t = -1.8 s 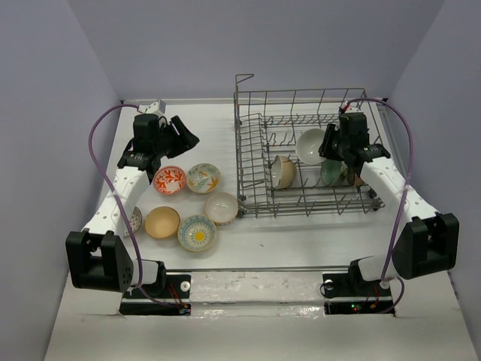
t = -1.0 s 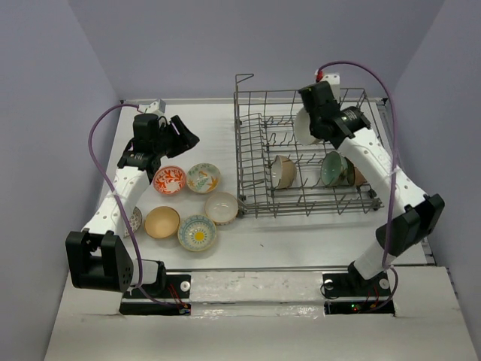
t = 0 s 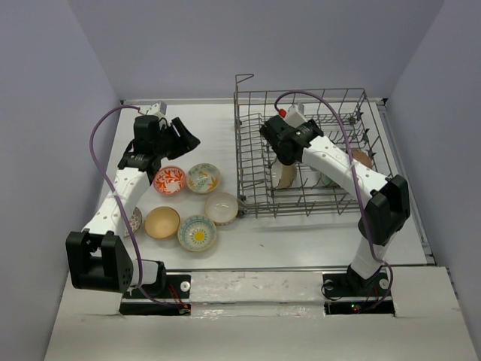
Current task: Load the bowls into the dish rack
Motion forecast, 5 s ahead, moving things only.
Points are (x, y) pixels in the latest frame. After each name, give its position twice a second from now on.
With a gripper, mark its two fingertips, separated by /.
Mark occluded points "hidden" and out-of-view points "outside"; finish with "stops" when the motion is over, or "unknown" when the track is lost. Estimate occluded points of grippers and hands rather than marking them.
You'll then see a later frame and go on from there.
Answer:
cream bowl with orange flower on its side: (316, 161) (316, 162) (316, 163) (315, 165) (314, 166) (314, 167) stops
robot's right gripper: (328, 146)/(334, 142) (324, 152)/(330, 148) (326, 152)/(331, 148) (324, 156)/(329, 152) (323, 157)/(328, 153) (323, 157)/(328, 153) (315, 160)/(325, 153) (309, 163)/(322, 154) (306, 166)/(321, 156) (302, 159)/(321, 150) (308, 146)/(334, 139)

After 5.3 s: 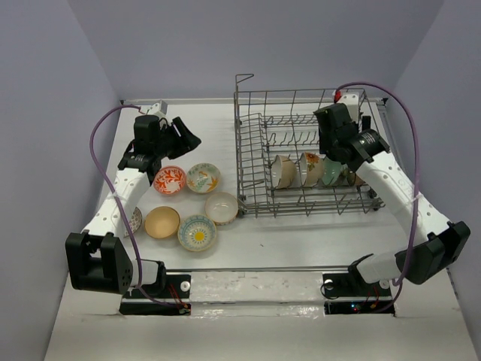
red-orange and white patterned bowl: (170, 180) (170, 180) (170, 180) (170, 180) (170, 180) (169, 174) (168, 168) (187, 135) (210, 115) (232, 111) (233, 110)
robot's left gripper: (188, 145)/(200, 140) (179, 146)/(192, 139) (163, 161)/(177, 153) (149, 181)/(161, 170) (149, 189)/(160, 178) (159, 188)/(160, 187) (155, 177)/(155, 177) (151, 128)/(151, 128) (194, 116)/(194, 116) (214, 111)/(214, 111) (215, 110)/(215, 110)
robot's right gripper: (334, 143)/(360, 143) (315, 149)/(335, 151) (301, 153)/(319, 155) (296, 159)/(314, 161) (295, 160)/(313, 161) (294, 160)/(313, 161) (292, 160)/(311, 161) (265, 119)/(281, 120) (234, 103)/(251, 101) (234, 110)/(250, 107) (243, 110)/(250, 109)

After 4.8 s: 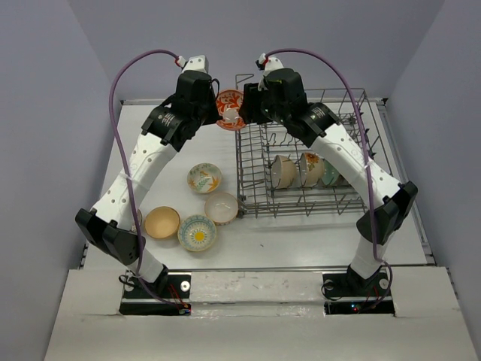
red-orange and white patterned bowl: (233, 109) (234, 111) (239, 112) (257, 112) (301, 110) (345, 107) (365, 107) (365, 108) (361, 116) stops
robot's left gripper: (215, 110)/(215, 110) (215, 112)/(215, 112) (214, 112)/(220, 111) (195, 116)/(221, 113) (164, 144)/(190, 137) (167, 151)/(192, 144) stops
robot's right gripper: (239, 111)/(252, 108) (242, 113)/(248, 112) (247, 109)/(247, 109) (275, 99)/(276, 99) (372, 86)/(373, 86) (374, 102)/(374, 102) (377, 101)/(377, 101) (376, 103)/(376, 102) (370, 109)/(371, 108) stops

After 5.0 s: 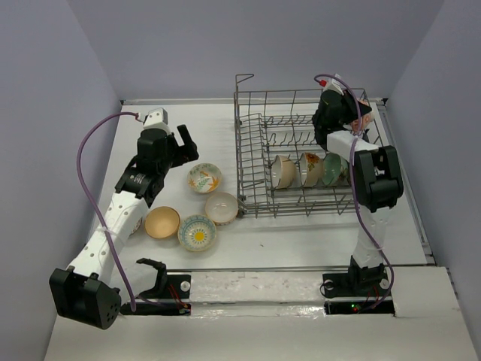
red-orange and white patterned bowl: (361, 116) (357, 117) (357, 117) (354, 119) (351, 124) (351, 125) hidden hidden hidden (351, 126) (351, 126)
robot's left gripper: (170, 151)/(195, 145) (171, 152)/(195, 146) (171, 151)/(196, 146) (172, 152)/(196, 146) (172, 152)/(196, 146) (172, 152)/(196, 146) (171, 152)/(195, 146) (166, 153)/(189, 145) (163, 154)/(186, 146) (167, 165)/(187, 156) (181, 181)/(194, 175)
robot's right gripper: (370, 108)/(371, 108) (366, 109)/(367, 109) (364, 110)/(365, 109) (358, 112)/(360, 111) (350, 120)/(354, 118) (340, 120)/(352, 116) (330, 117)/(347, 113) (320, 113)/(342, 110) (315, 115)/(337, 112) (312, 97)/(334, 99) (308, 109)/(328, 113)

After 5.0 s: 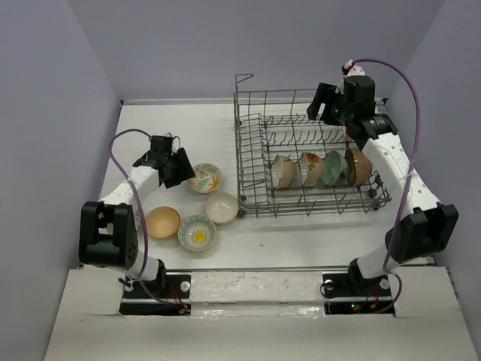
bowl with green leaves and yellow-orange flower: (204, 178) (204, 178) (203, 176) (194, 142) (198, 120) (216, 124) (218, 124) (220, 125) (256, 103) (326, 96) (344, 107)
robot's left gripper: (181, 181)/(194, 175) (187, 184)/(193, 181) (193, 182)/(193, 182) (180, 146)/(180, 146) (181, 128)/(181, 128) (201, 127)/(201, 127) (204, 128)/(204, 128) (202, 128)/(208, 126) (193, 123)/(214, 118) (177, 141)/(197, 134) (178, 144)/(197, 137)
robot's right gripper: (308, 109)/(328, 113) (304, 111)/(323, 114) (302, 110)/(321, 113) (295, 112)/(312, 115) (228, 119)/(245, 115) (222, 124)/(239, 120) (228, 120)/(234, 119) (232, 120)/(232, 120) (255, 110)/(255, 110) (362, 81)/(362, 81) (352, 98)/(352, 98)

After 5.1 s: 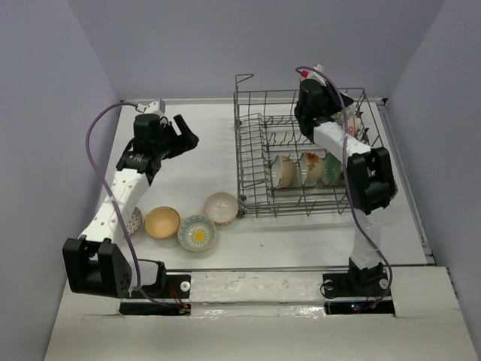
bowl with green leaves and yellow-orange flower: (343, 112) (340, 115) (336, 116) stops
robot's right gripper: (352, 100)/(352, 100) (351, 102)/(352, 102) (346, 105)/(346, 105) (347, 104)/(347, 104) (347, 104)/(347, 104) (346, 104)/(346, 104) (345, 105)/(345, 105) (343, 105)/(344, 105) (341, 106)/(342, 106) stops

